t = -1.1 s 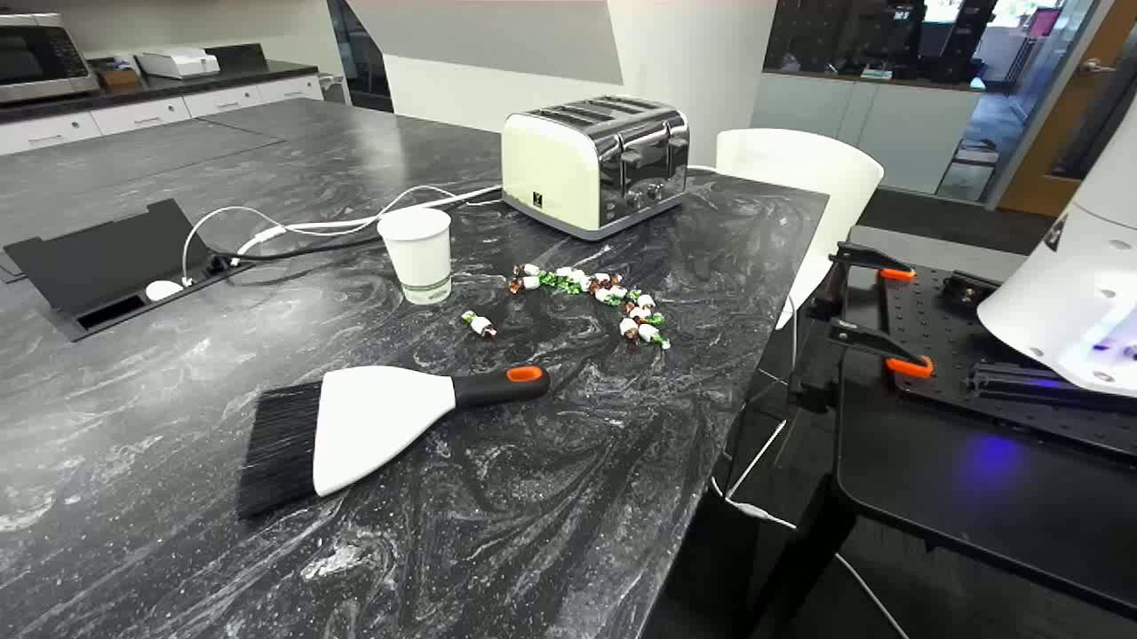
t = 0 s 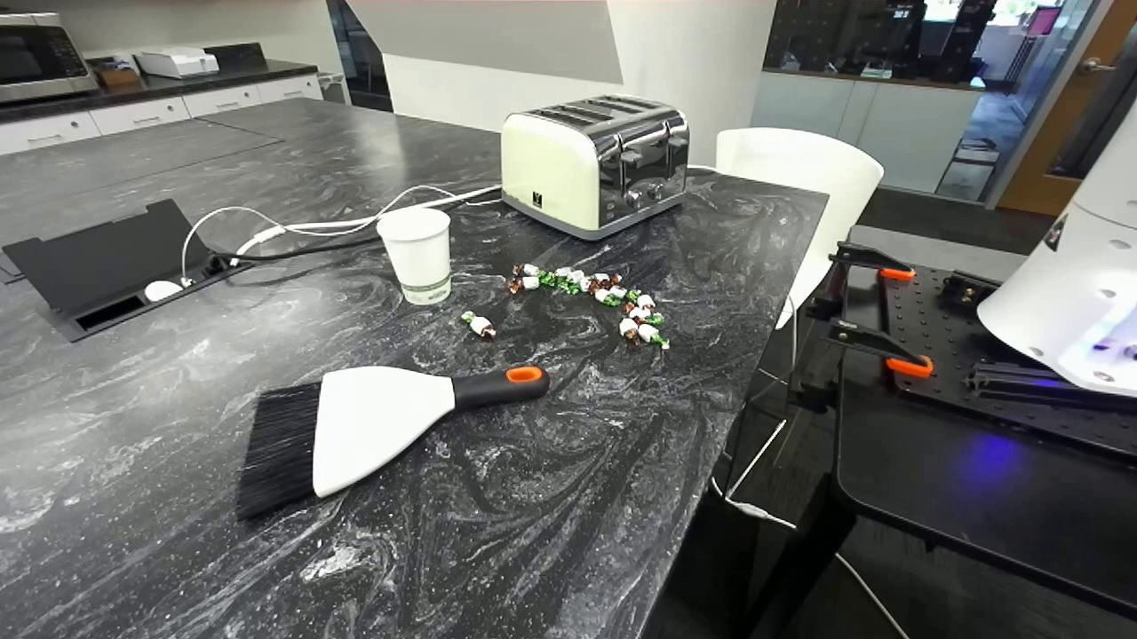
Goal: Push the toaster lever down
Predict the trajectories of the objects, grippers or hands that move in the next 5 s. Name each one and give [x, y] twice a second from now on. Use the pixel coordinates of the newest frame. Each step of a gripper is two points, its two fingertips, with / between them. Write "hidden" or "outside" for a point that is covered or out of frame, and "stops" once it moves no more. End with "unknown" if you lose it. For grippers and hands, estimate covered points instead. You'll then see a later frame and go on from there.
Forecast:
black toaster lever: [677, 142] [677, 142] [677, 142] [677, 142] [677, 142] [677, 142] [677, 142] [677, 152] [674, 169] stops
gripper: outside [767, 9]/[722, 4] [737, 75]/[695, 80] [733, 84]/[695, 90] [708, 105]/[695, 108] [689, 121]/[688, 121] [681, 134]/[681, 134] [679, 146]/[678, 146] [677, 162]/[676, 163] [675, 170]/[675, 170] [677, 157]/[677, 157]

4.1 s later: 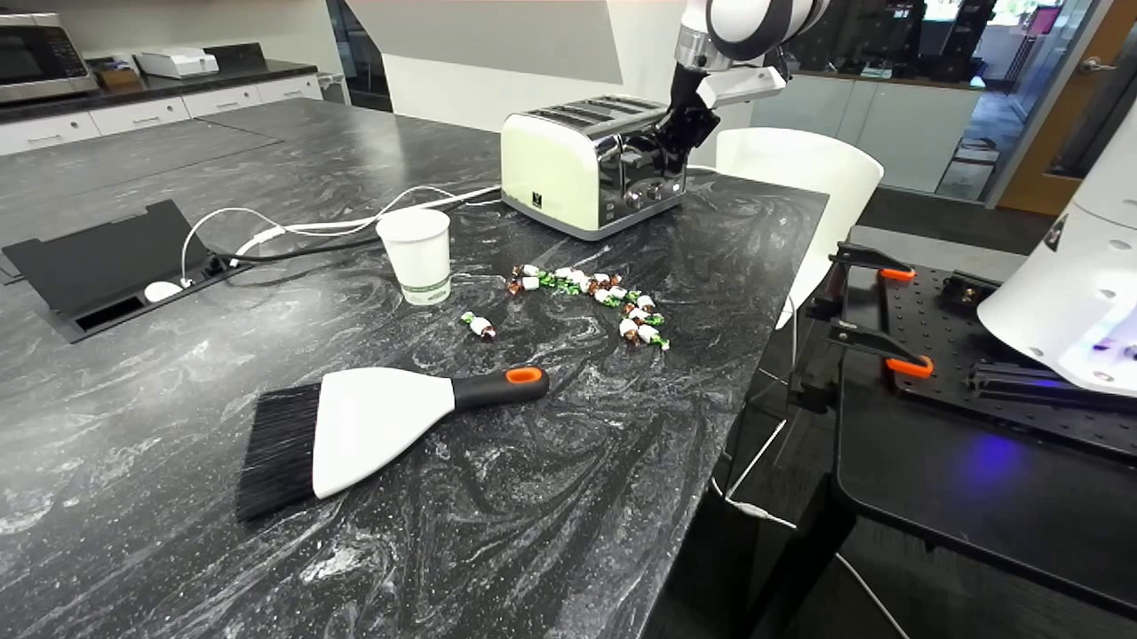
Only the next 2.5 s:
gripper: [676, 168]/[676, 168] [675, 170]/[675, 170] [680, 144]/[680, 144] [696, 89]/[695, 89] [697, 66]/[697, 66] [711, 71]/[710, 71]

